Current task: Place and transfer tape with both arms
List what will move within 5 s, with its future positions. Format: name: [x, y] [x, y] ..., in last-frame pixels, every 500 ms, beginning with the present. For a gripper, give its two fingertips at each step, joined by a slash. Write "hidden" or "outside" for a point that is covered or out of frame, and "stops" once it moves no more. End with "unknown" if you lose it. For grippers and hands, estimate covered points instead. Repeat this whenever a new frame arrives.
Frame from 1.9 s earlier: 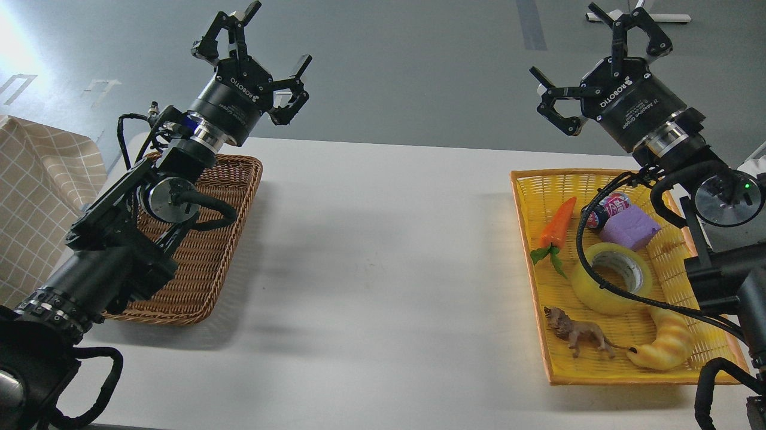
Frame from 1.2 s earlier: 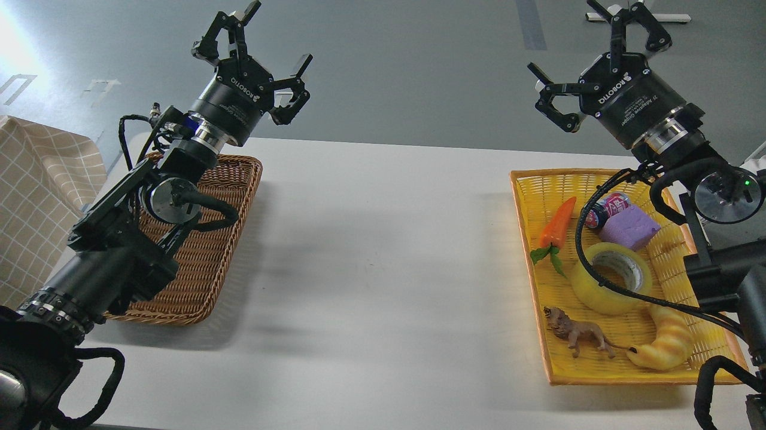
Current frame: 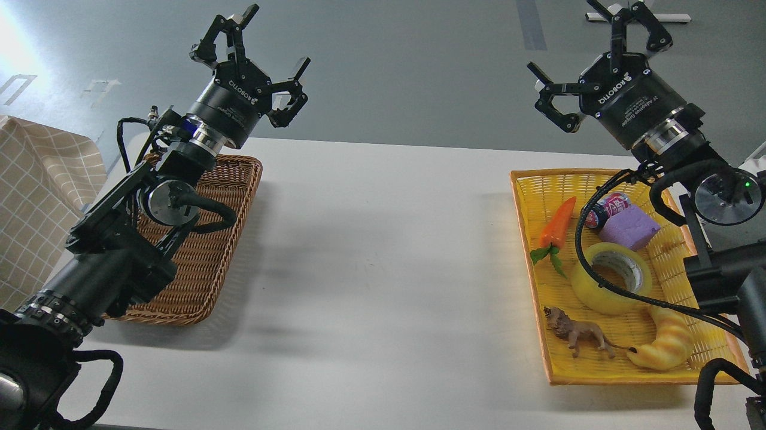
yellow tape roll: [612, 278] [612, 278] [612, 278] [612, 278] [612, 278] [612, 278] [612, 278] [612, 278] [612, 278] [612, 278] [610, 258]
robot's right gripper: outside/[535, 58] [593, 3]/[536, 60] [594, 4]/[537, 61] [583, 17]/[531, 74] [541, 70]/[534, 124] [592, 139]/[630, 164] [633, 185]/[683, 196] [644, 248]/[693, 255] [630, 268]/[676, 273] [629, 273]/[660, 278] [639, 278]/[640, 278]

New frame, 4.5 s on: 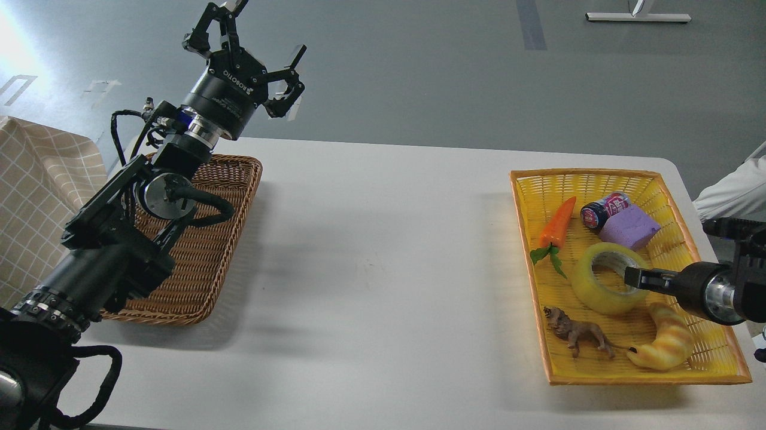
yellow tape roll: [612, 278] [610, 255] [607, 220] [568, 164] [484, 133] [408, 163] [382, 205] [399, 222] [404, 233] [406, 238] [406, 239]
robot's right gripper: [627, 274]/[656, 278] [640, 278]/[640, 278] [638, 237]/[638, 237] [591, 146]/[591, 146] [505, 127]/[505, 127] [420, 157]/[420, 157] [401, 200]/[401, 200] [422, 215]/[422, 215] [423, 224]/[425, 224] [421, 232]/[431, 229] [411, 232]/[438, 227]

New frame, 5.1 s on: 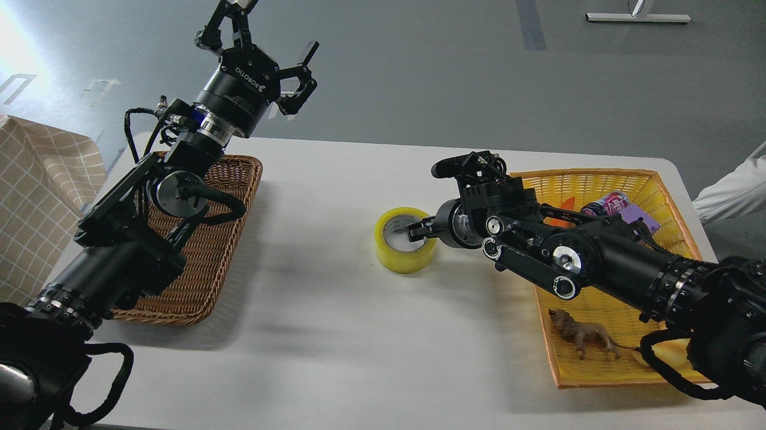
robot's left gripper: outside/[310, 40] outside/[310, 39] outside/[311, 41] outside/[312, 48] [260, 0]/[308, 49] [259, 3]/[304, 53] [333, 18]/[346, 70] [404, 91]/[383, 113] [395, 170]/[356, 163] [402, 195]/[362, 179] [402, 216]/[362, 198]
robot's right gripper: [408, 232]/[439, 225] [357, 196]/[403, 190] [414, 67]/[459, 81] outside/[580, 21] outside [723, 13]/[641, 44] [671, 31]/[597, 59] [649, 58]/[580, 86] [660, 65]/[591, 91] [671, 68]/[600, 93] [670, 72]/[600, 96]

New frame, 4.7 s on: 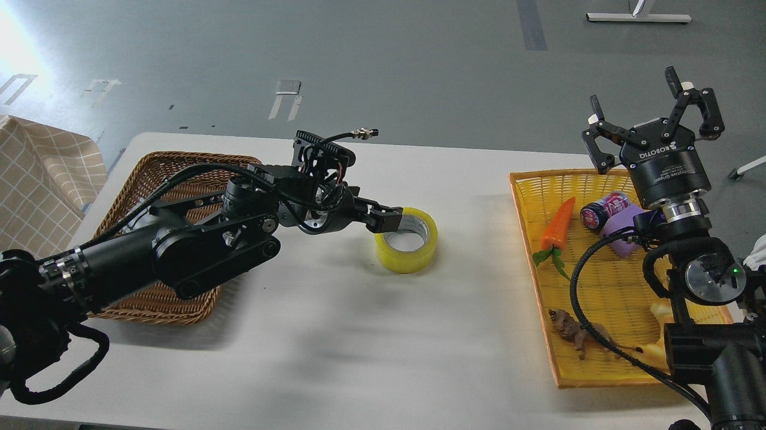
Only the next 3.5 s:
robot's left gripper: [400, 212]/[361, 194] [409, 220]/[369, 203] [406, 232]/[367, 215] [405, 233]/[384, 224] [385, 209]/[385, 209] [396, 186]/[396, 186] [416, 171]/[415, 171] [473, 45]/[455, 104]
robot's right gripper: [671, 69]/[600, 94] [669, 76]/[600, 100] [668, 81]/[599, 105] [669, 84]/[600, 108] [669, 88]/[601, 111] [668, 87]/[600, 110] [669, 85]/[600, 109] [680, 54]/[608, 86]

